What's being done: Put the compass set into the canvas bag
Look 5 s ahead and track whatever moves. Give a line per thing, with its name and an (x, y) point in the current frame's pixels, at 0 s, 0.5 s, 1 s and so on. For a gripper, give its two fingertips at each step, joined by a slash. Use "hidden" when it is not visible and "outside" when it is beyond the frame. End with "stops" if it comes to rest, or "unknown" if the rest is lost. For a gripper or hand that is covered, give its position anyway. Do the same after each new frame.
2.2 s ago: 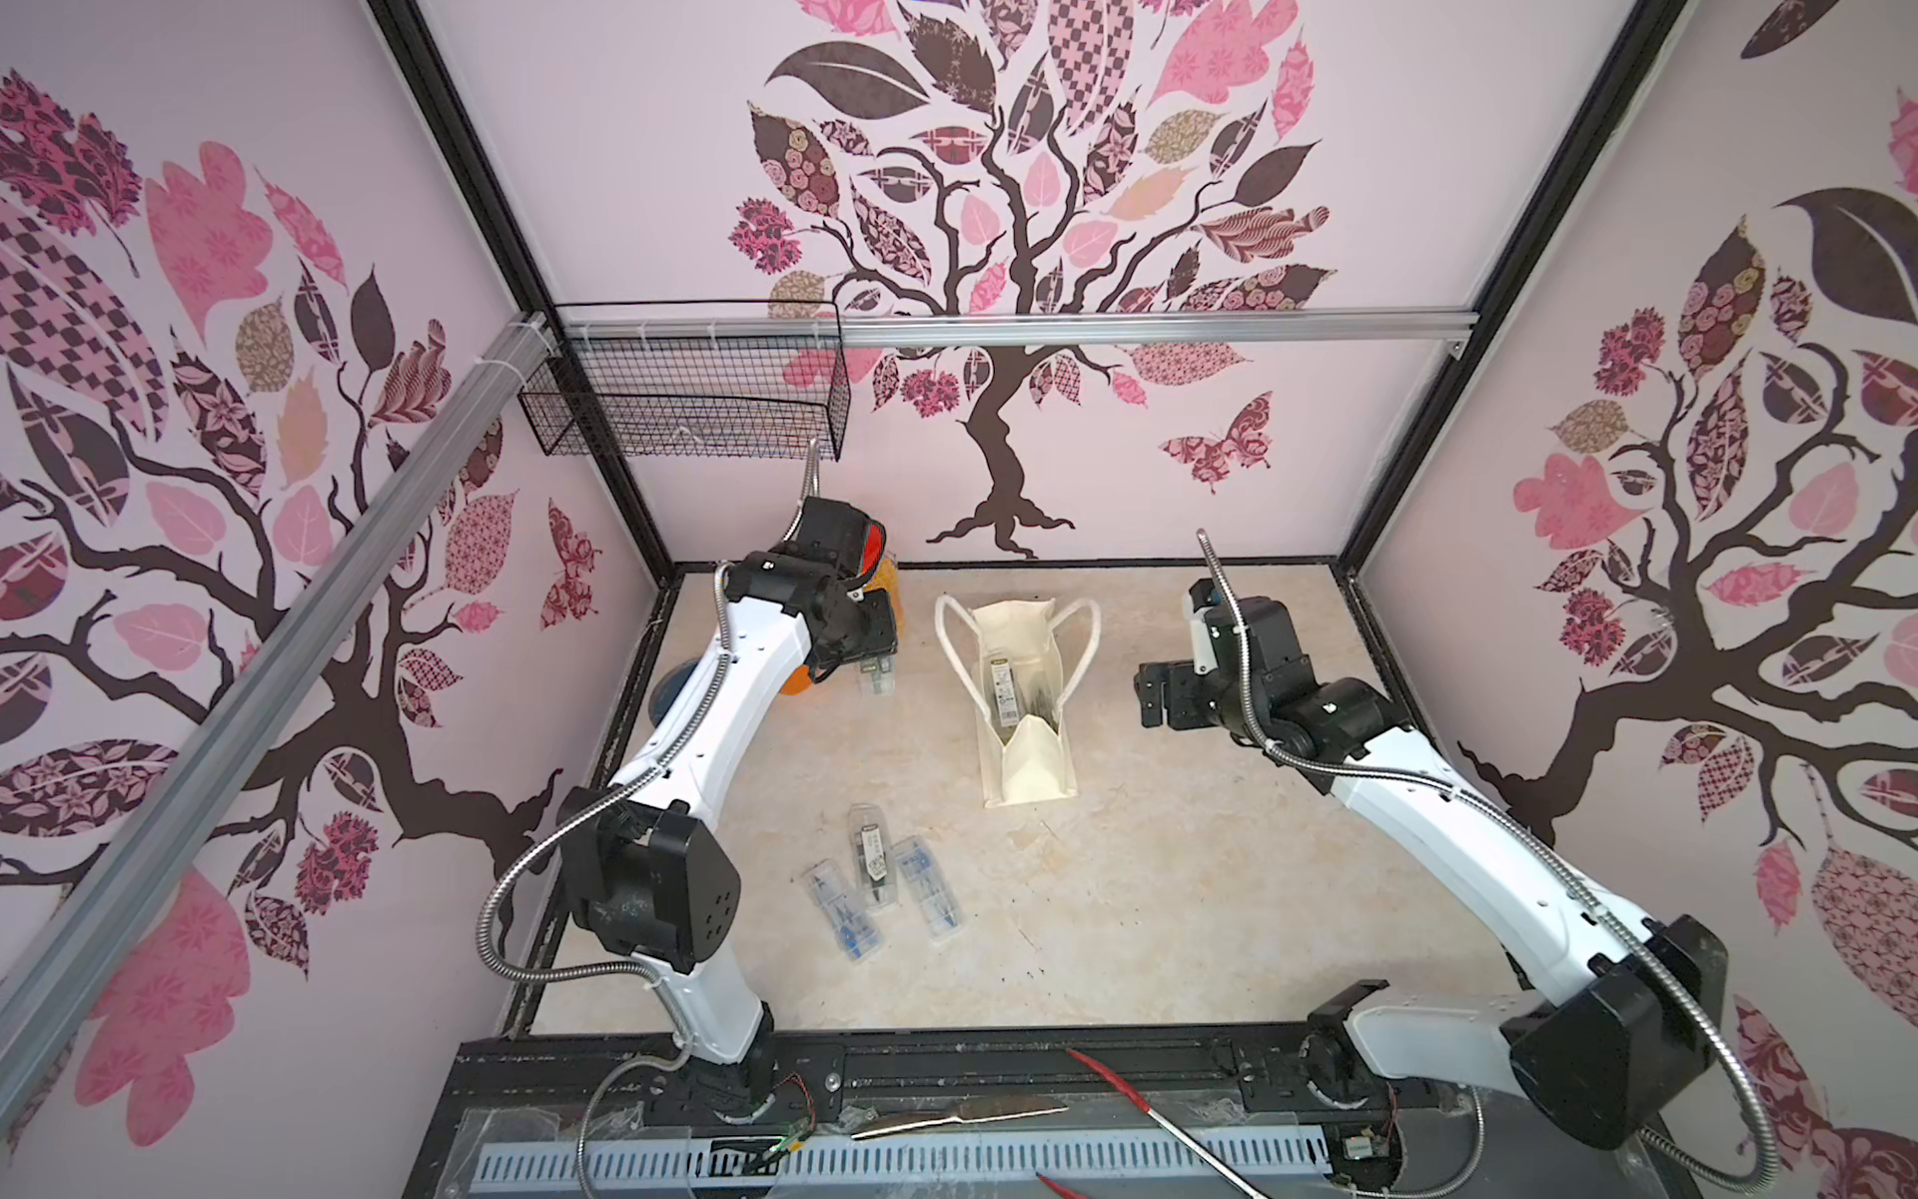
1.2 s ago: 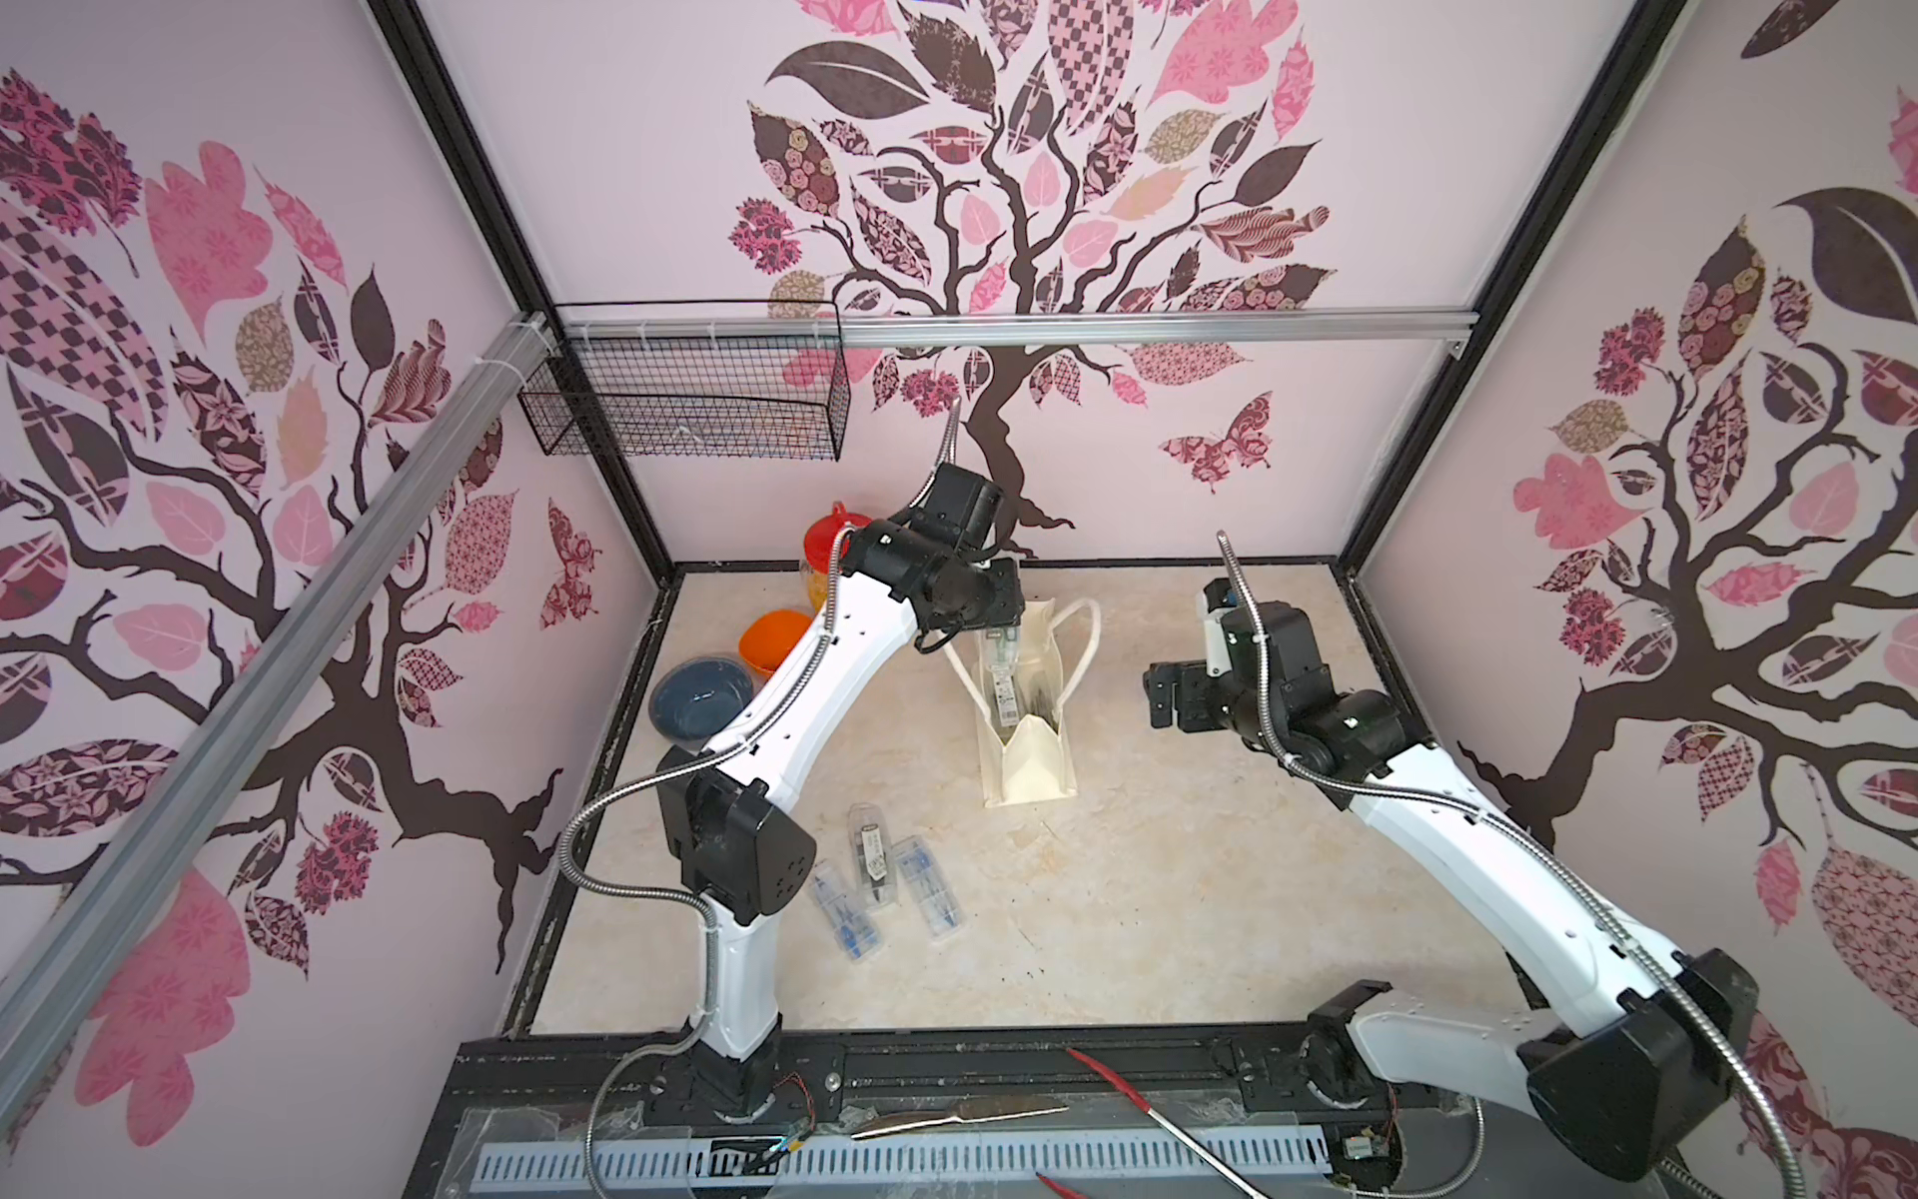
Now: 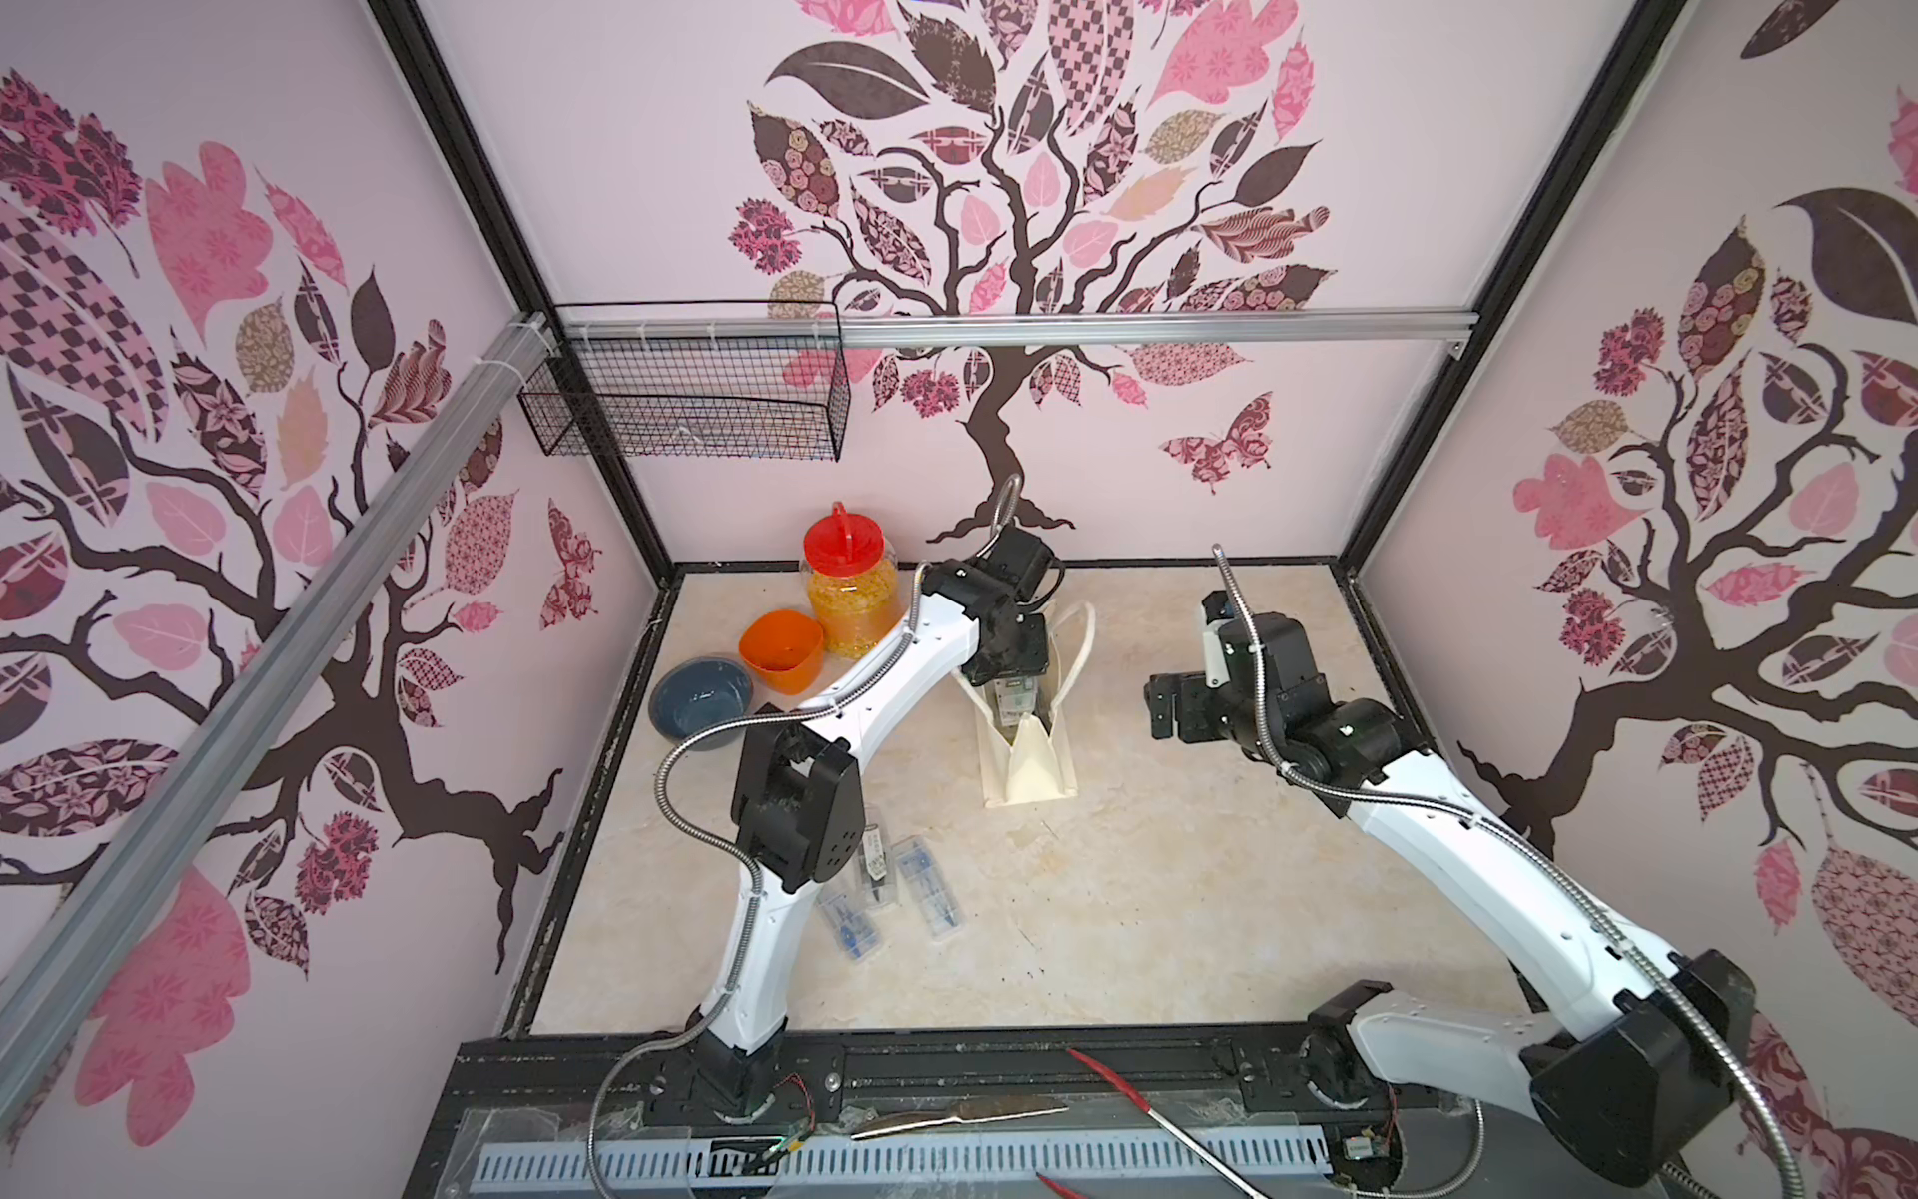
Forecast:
robot's left gripper: (1000, 665)/(1032, 662) (1002, 641)/(1033, 636) (1001, 672)/(1033, 667) (1001, 683)/(1053, 673) (984, 627)/(1047, 620) (844, 624)/(912, 608) (783, 759)/(844, 732) (804, 849)/(861, 809) (814, 883)/(870, 840) (810, 893)/(865, 853) (808, 918)/(853, 884)
robot's right gripper: (1146, 691)/(1224, 683) (1144, 692)/(1222, 684) (1145, 696)/(1223, 688) (1145, 708)/(1222, 700) (1143, 708)/(1220, 700) (1141, 710)/(1217, 702) (1140, 710)/(1216, 703) (1140, 721)/(1215, 715) stops

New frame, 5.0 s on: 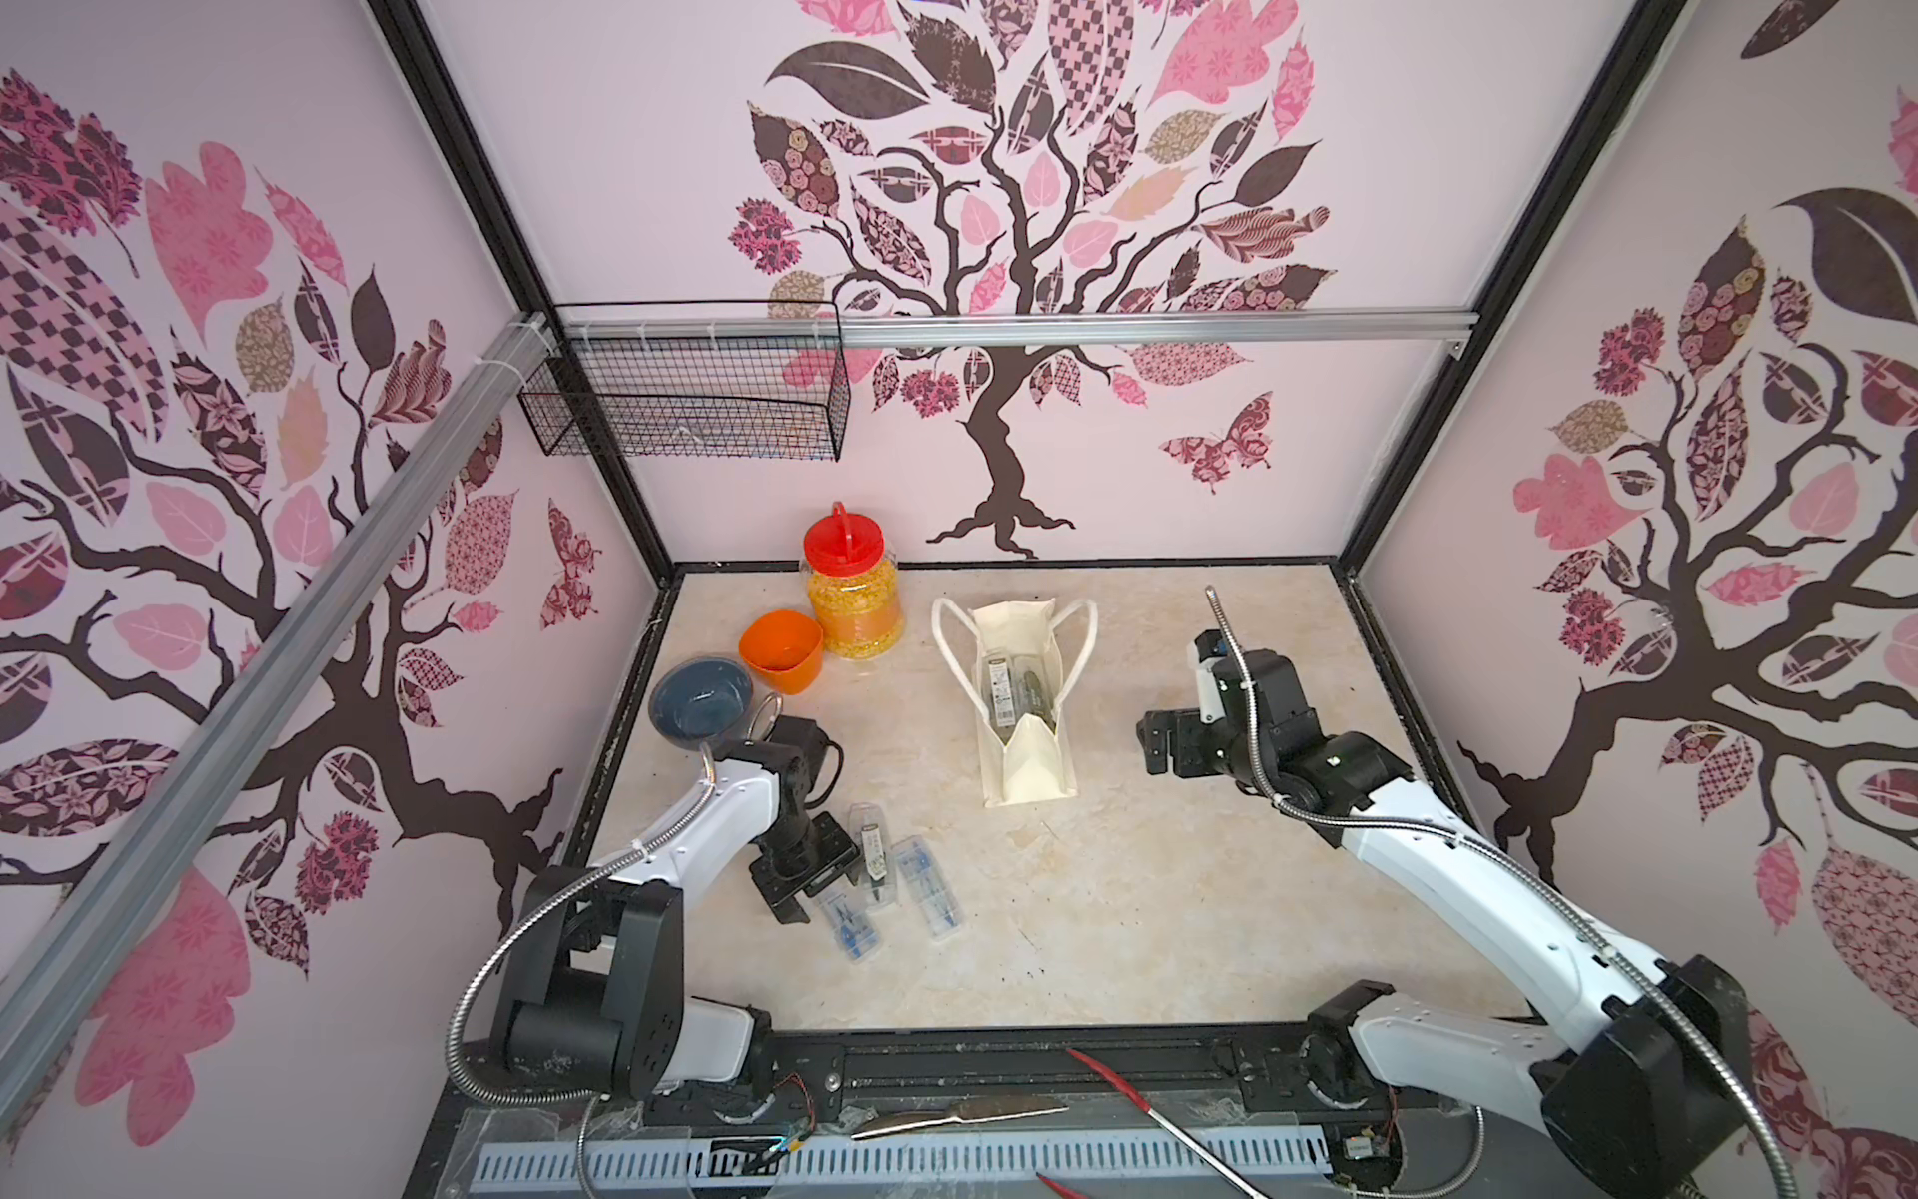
clear case with blue compass: (839, 908) (839, 908) (839, 908) (837, 914) (831, 908) (836, 842) (861, 739) (939, 638) (1001, 653) (1012, 682) (1012, 696)
robot's left gripper: (808, 918)/(853, 884) (806, 920)/(858, 882) (806, 920)/(857, 886) (814, 922)/(851, 897) (813, 916)/(843, 897) (809, 840)/(839, 823) (842, 718)/(874, 706) (909, 609)/(942, 600) (981, 618)/(1015, 615) (996, 642)/(1028, 643) (998, 674)/(1030, 673)
robot's right gripper: (1138, 729)/(1213, 723) (1140, 730)/(1214, 723) (1136, 712)/(1211, 704) (1138, 716)/(1213, 707) (1138, 715)/(1213, 706) (1145, 706)/(1221, 699) (1161, 697)/(1238, 695) stops

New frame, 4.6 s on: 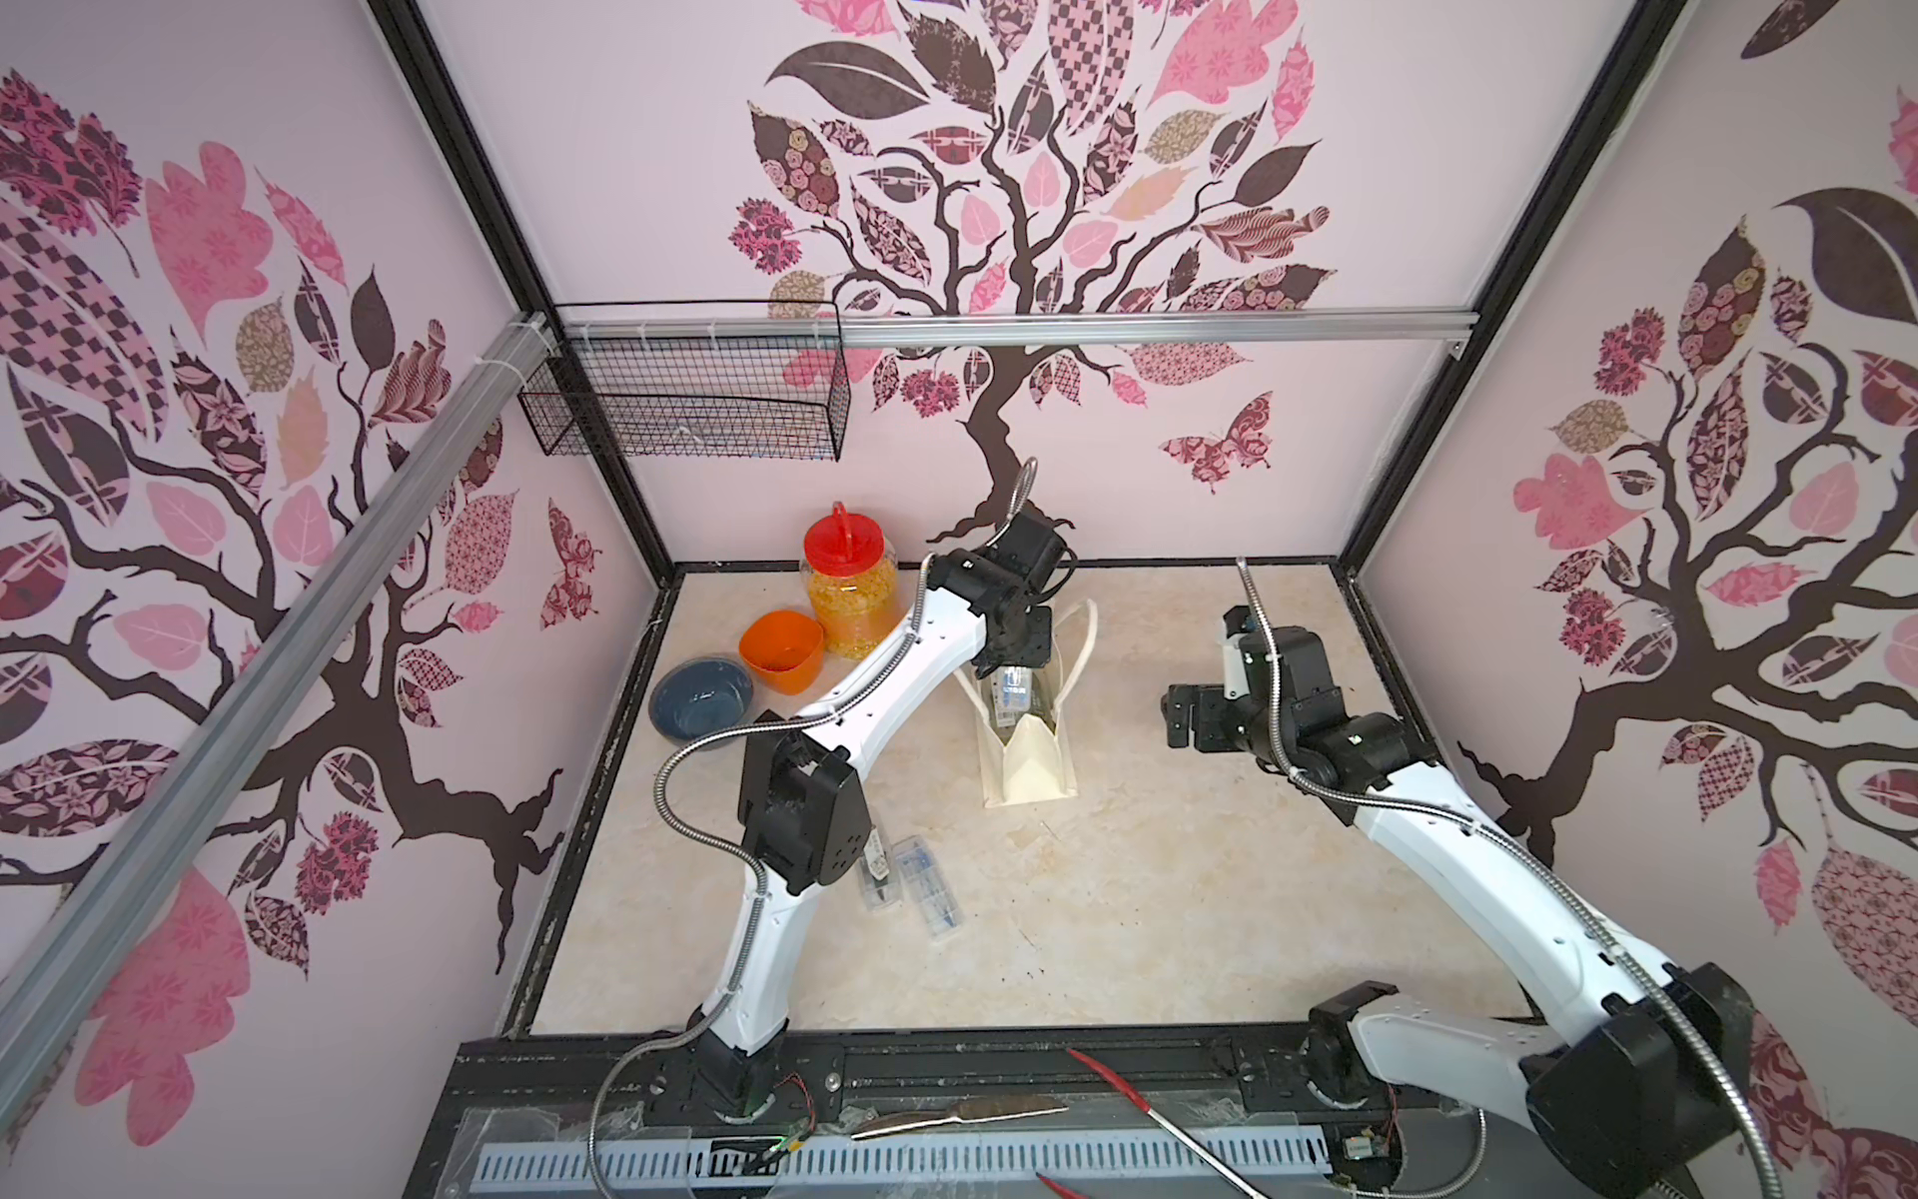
robot's left gripper: (997, 648)/(1029, 648) (998, 676)/(1030, 675) (994, 702)/(1029, 700) (986, 705)/(1040, 702) (959, 623)/(1027, 615) (825, 615)/(898, 595) (771, 762)/(839, 735) (807, 819)/(869, 793) (823, 841)/(884, 817) (833, 858)/(888, 837) (838, 867)/(886, 849)
robot's right gripper: (1163, 703)/(1240, 701) (1161, 708)/(1237, 705) (1161, 718)/(1237, 716) (1160, 718)/(1235, 716) (1159, 718)/(1234, 716) (1159, 715)/(1234, 713) (1161, 716)/(1237, 714) (1161, 716)/(1236, 715) (1143, 732)/(1214, 733) stops

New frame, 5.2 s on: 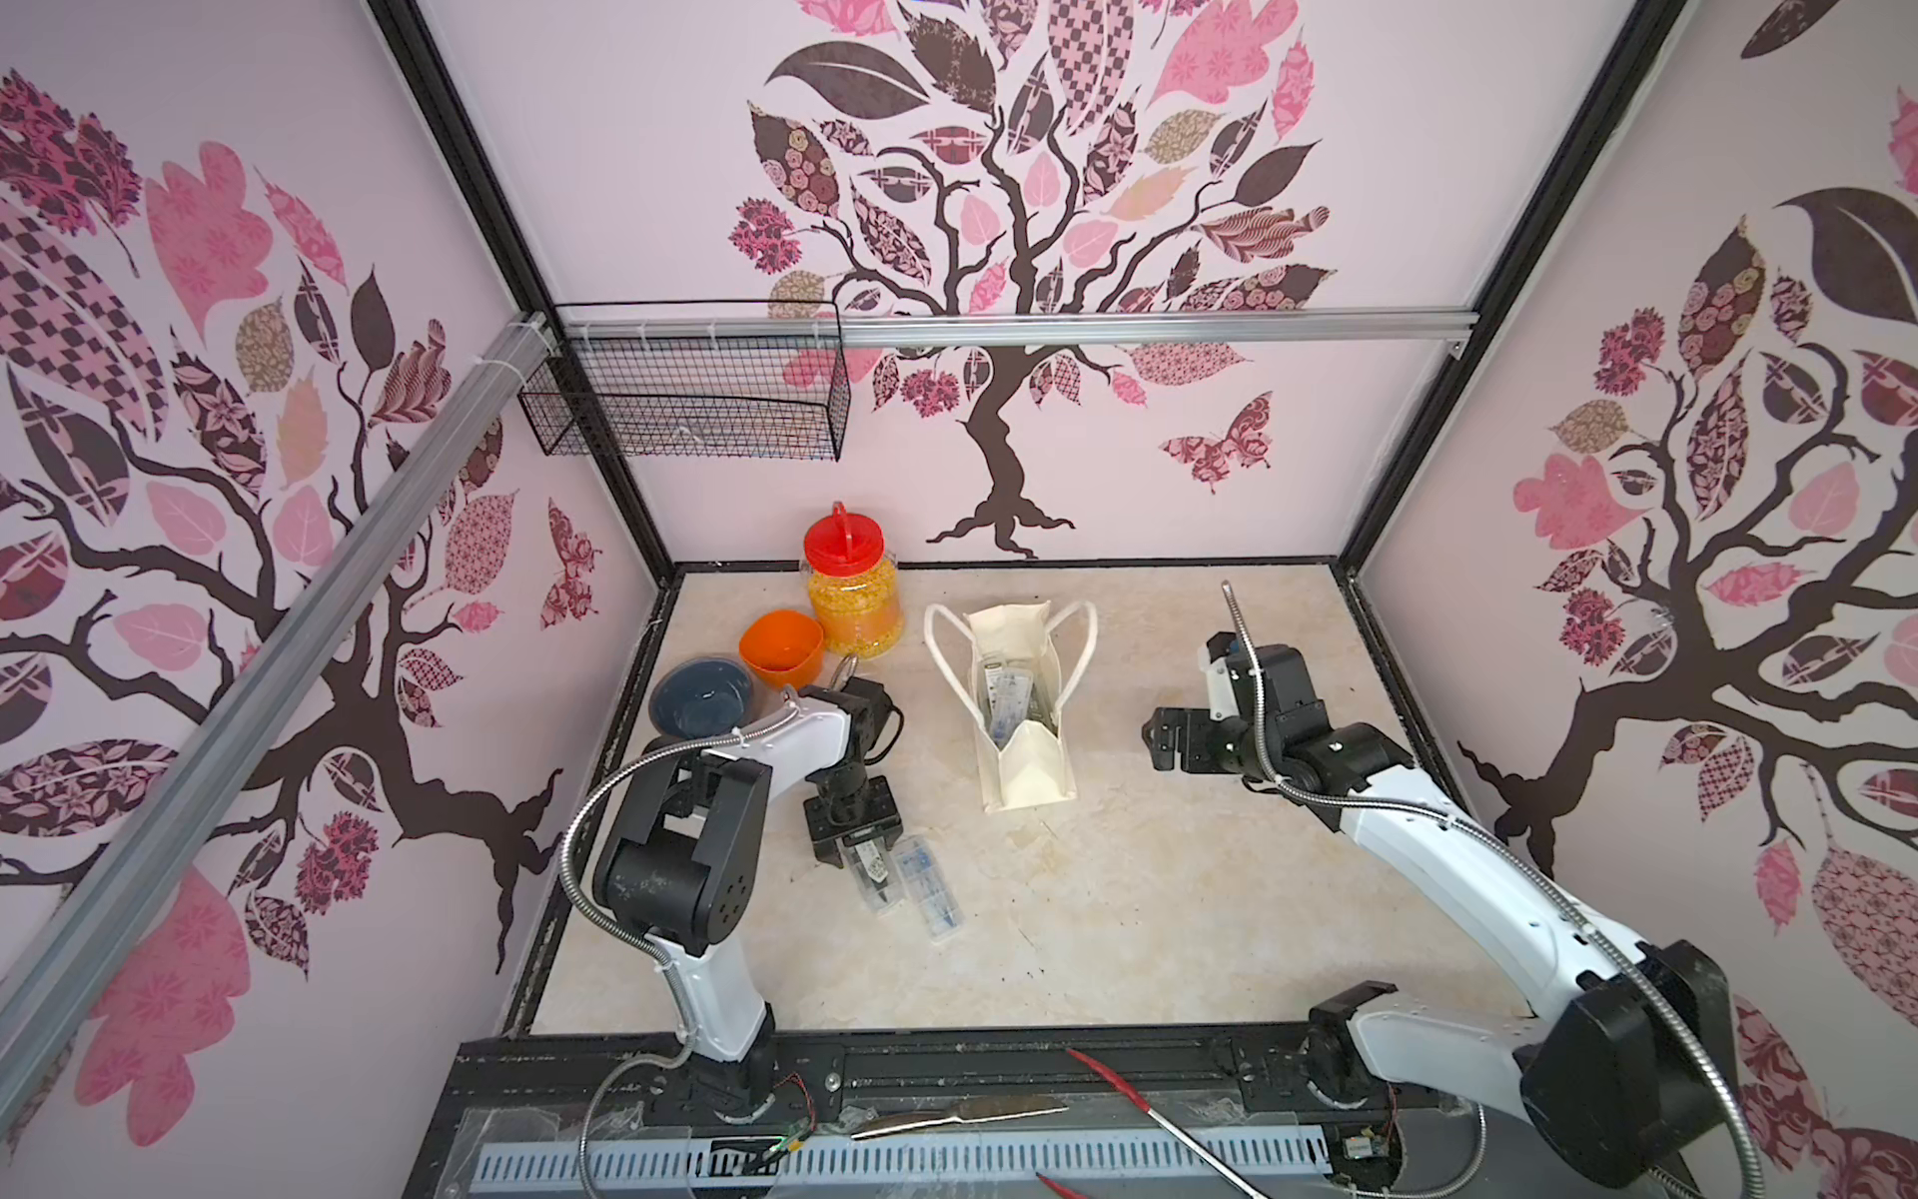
compass case with white label: (872, 857) (866, 860) (857, 842) (864, 749) (883, 667) (950, 632) (997, 650) (1014, 676) (1021, 697) stops
robot's left gripper: (841, 864)/(886, 848) (845, 861)/(882, 849) (839, 840)/(874, 828) (838, 746)/(874, 735) (848, 646)/(886, 634) (923, 603)/(961, 594) (981, 617)/(1016, 613) (993, 646)/(1026, 644) (1002, 680)/(1036, 677) (1003, 694)/(1055, 686) (985, 640)/(1047, 628)

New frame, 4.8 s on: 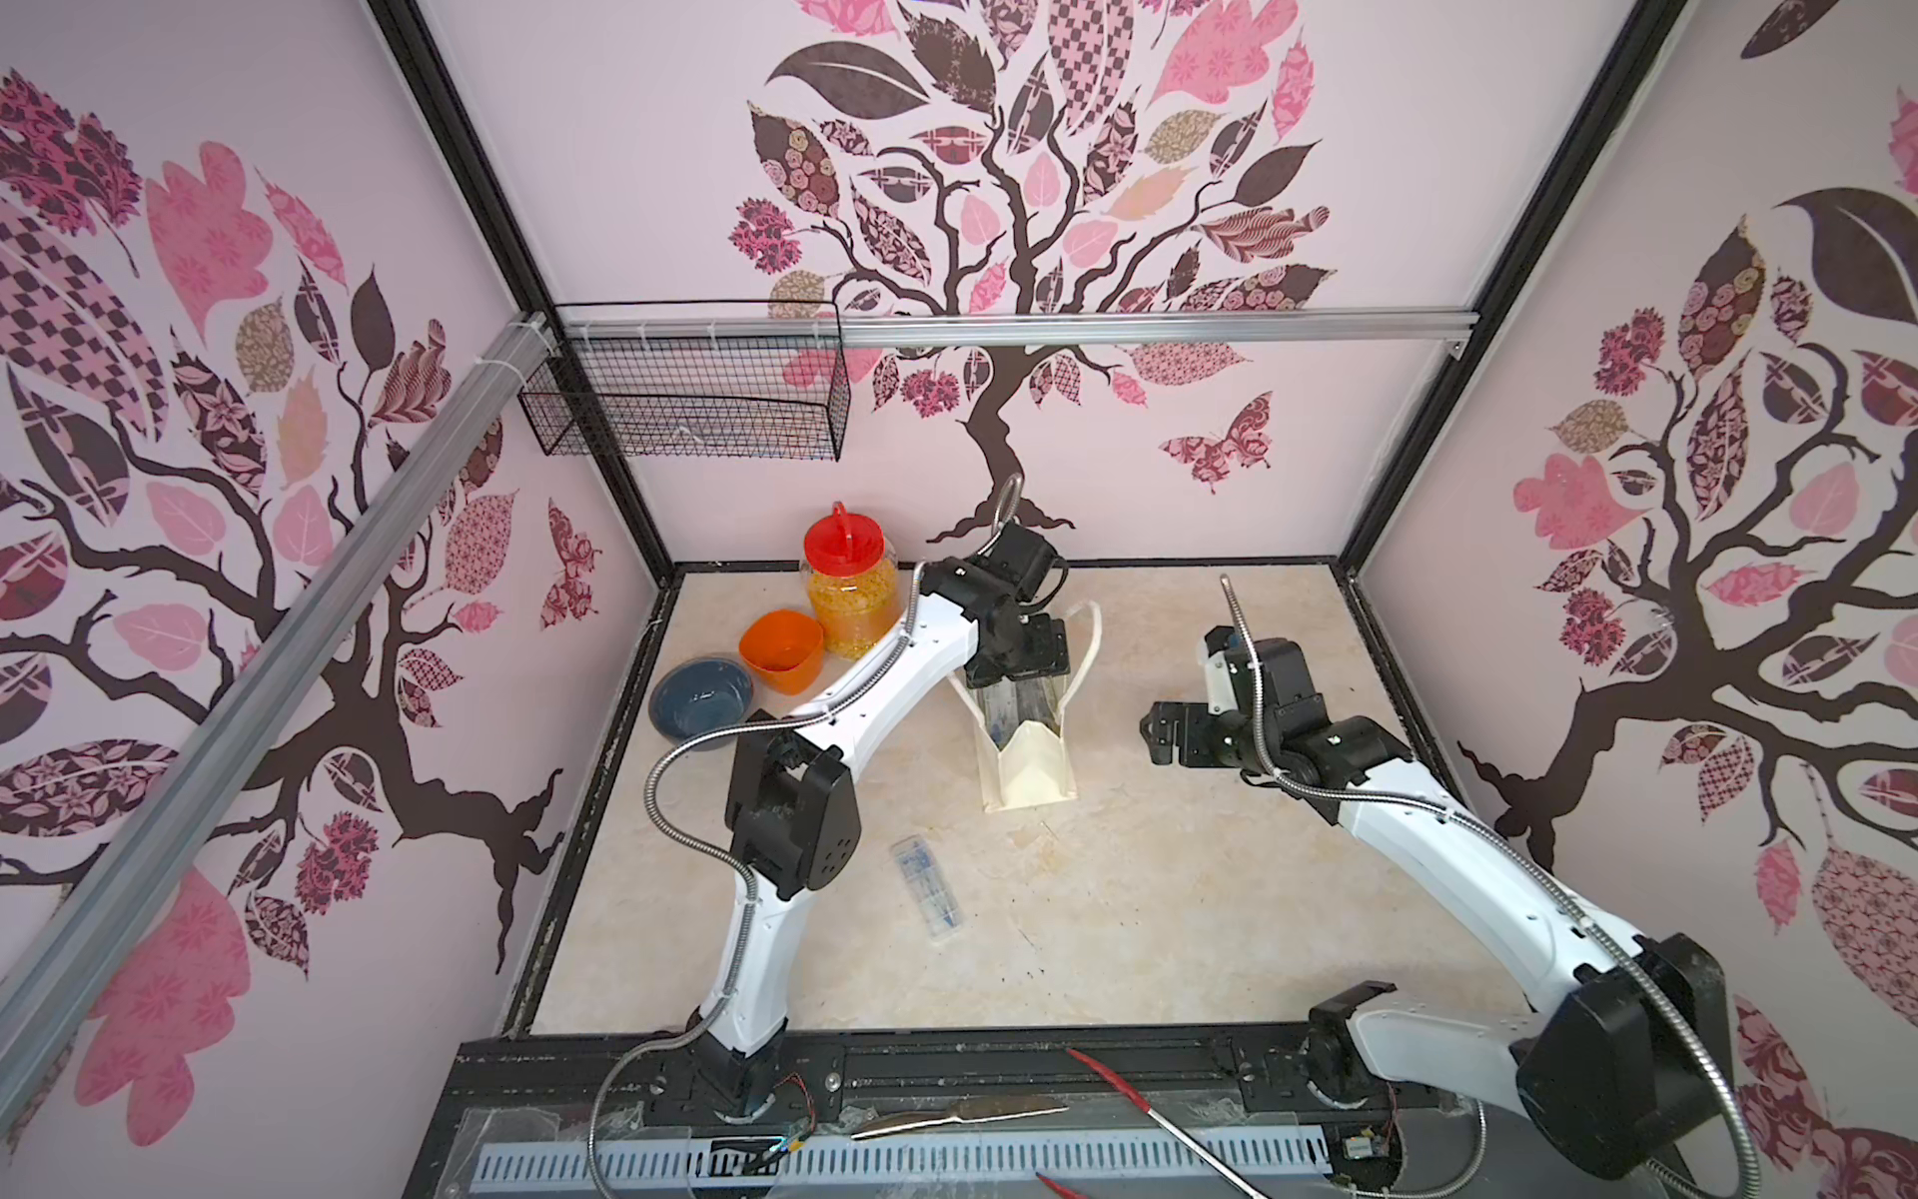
robot's left gripper: (998, 673)/(1057, 663) (900, 600)/(963, 578) (786, 691)/(845, 656) (828, 807)/(881, 767) (864, 847)/(912, 801) (886, 866)/(933, 820) (886, 891)/(939, 853) (896, 899)/(941, 872) (907, 891)/(947, 869) (910, 887)/(944, 869) (904, 859)/(936, 841)

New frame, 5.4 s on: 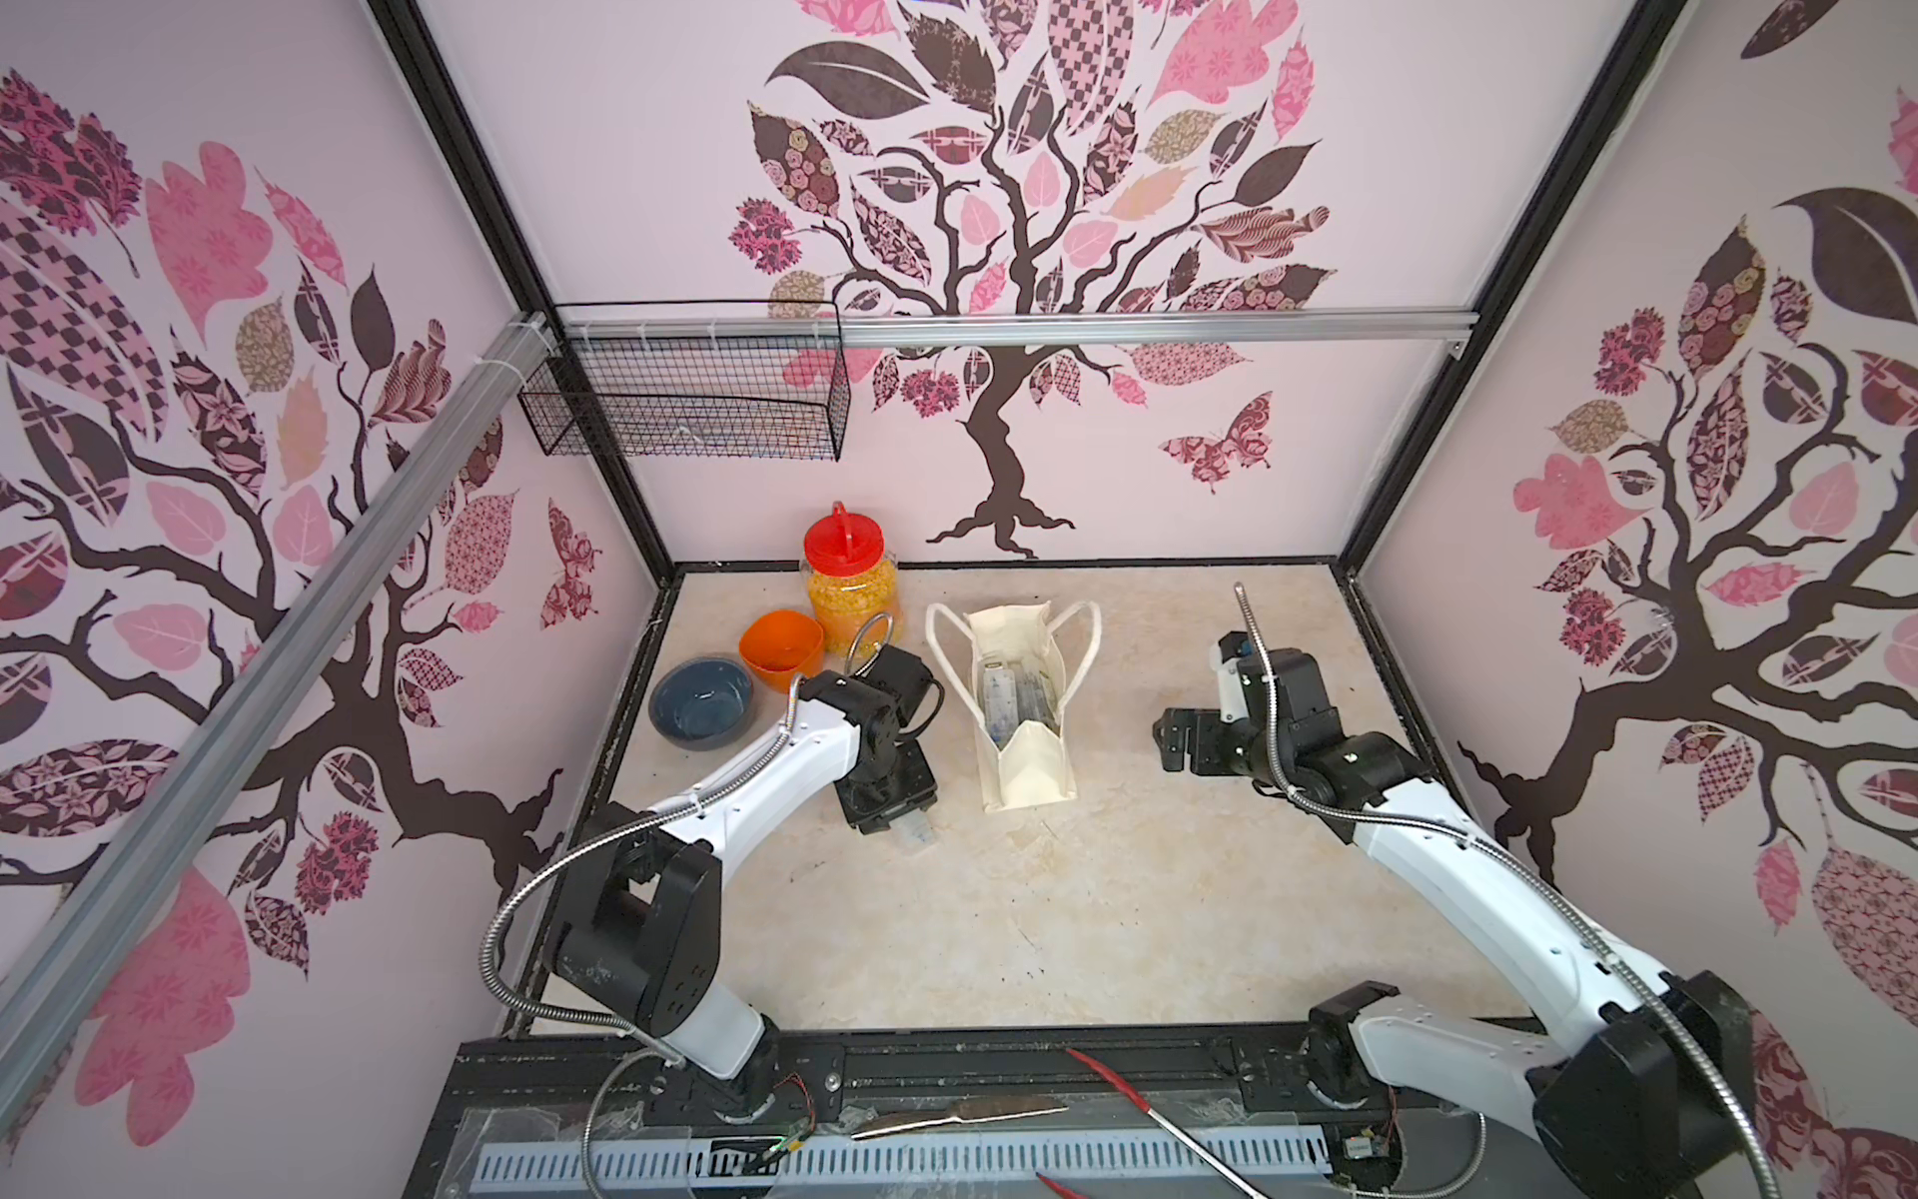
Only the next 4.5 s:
clear pale blue compass case: (911, 818) (899, 803) (894, 806) (891, 803) (890, 800) (888, 799) (887, 798) (886, 760) (884, 714) (925, 635)
robot's left gripper: (888, 824)/(922, 809) (876, 806)/(910, 791) (876, 800)/(908, 788) (870, 801)/(907, 791) (866, 799)/(915, 789) (869, 809)/(908, 802) (867, 808)/(904, 799) (868, 797)/(897, 790) (859, 725)/(890, 716) (889, 612)/(923, 604)

